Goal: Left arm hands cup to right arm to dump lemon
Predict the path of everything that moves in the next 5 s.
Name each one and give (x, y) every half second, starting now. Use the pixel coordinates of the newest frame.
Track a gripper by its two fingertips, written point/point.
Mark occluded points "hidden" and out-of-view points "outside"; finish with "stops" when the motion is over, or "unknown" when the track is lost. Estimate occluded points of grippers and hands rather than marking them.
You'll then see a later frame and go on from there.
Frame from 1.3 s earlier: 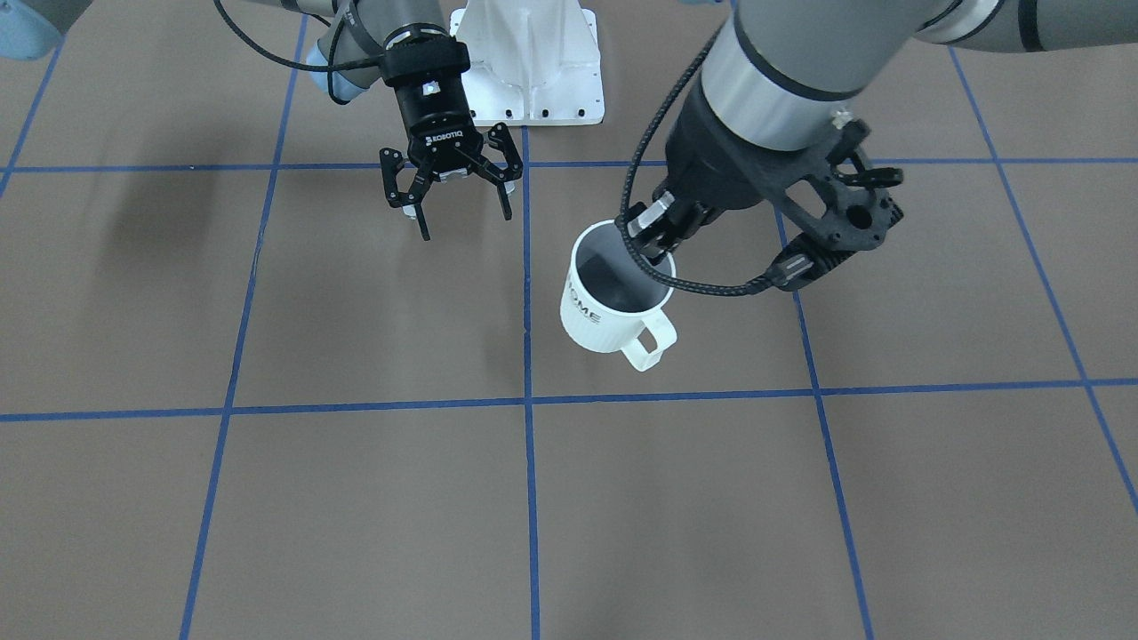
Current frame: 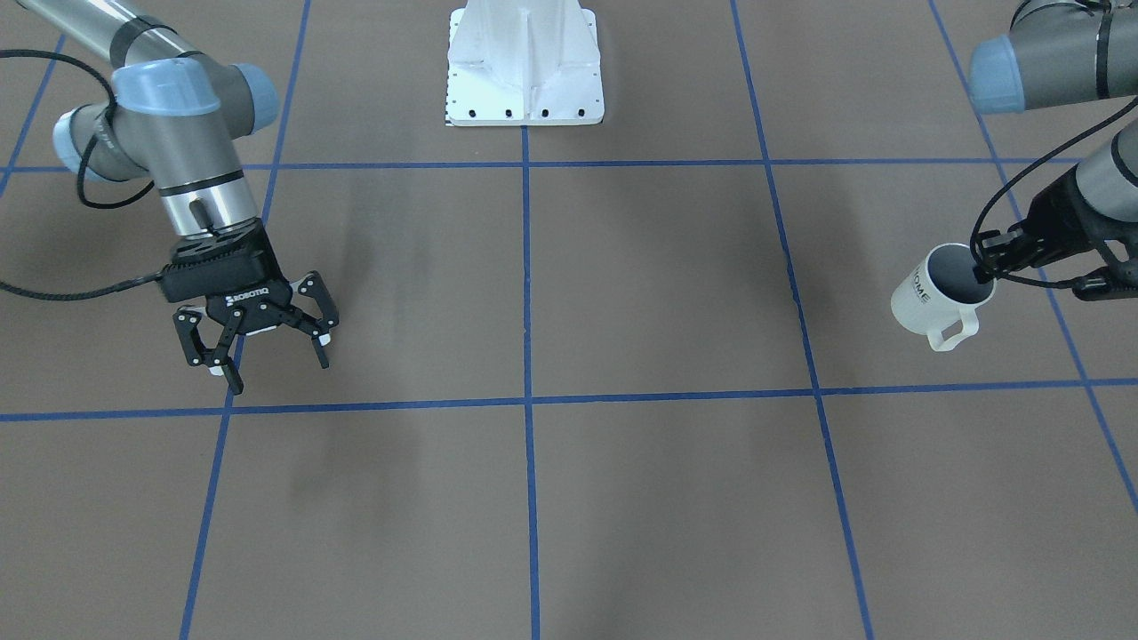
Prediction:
robot's left gripper: (988, 280)/(985, 280) (1001, 281)/(998, 281) (1000, 290)/(998, 291) (985, 292)/(980, 293) (1009, 285)/(958, 290) (1095, 275)/(1025, 274) outside outside outside outside outside
robot's right gripper: (325, 367)/(246, 391) (272, 366)/(194, 391) (249, 357)/(173, 383) (248, 352)/(173, 378) (223, 347)/(149, 372) (100, 342)/(21, 361) outside outside outside stops

